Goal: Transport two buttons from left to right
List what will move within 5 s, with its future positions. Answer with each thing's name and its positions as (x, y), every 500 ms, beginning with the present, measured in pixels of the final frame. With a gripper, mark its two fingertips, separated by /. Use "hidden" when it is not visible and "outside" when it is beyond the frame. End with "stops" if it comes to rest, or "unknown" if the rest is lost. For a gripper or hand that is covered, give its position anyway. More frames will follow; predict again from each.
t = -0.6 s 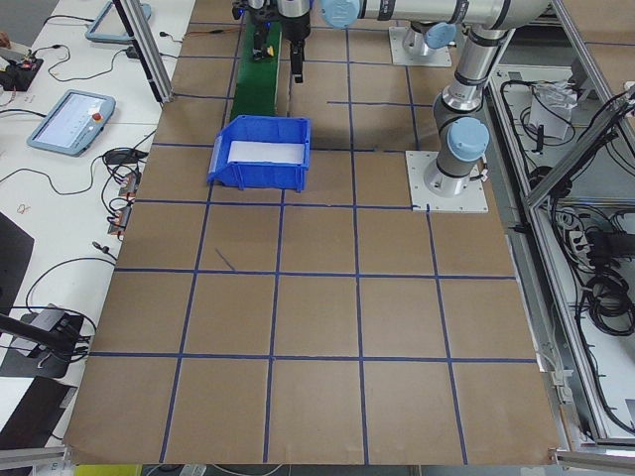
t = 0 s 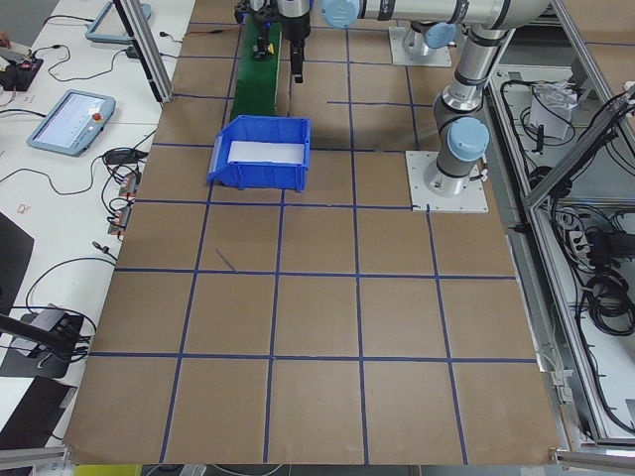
robot's right gripper: (263, 59)/(266, 46) (262, 46)/(263, 41) outside outside outside outside outside outside outside outside outside

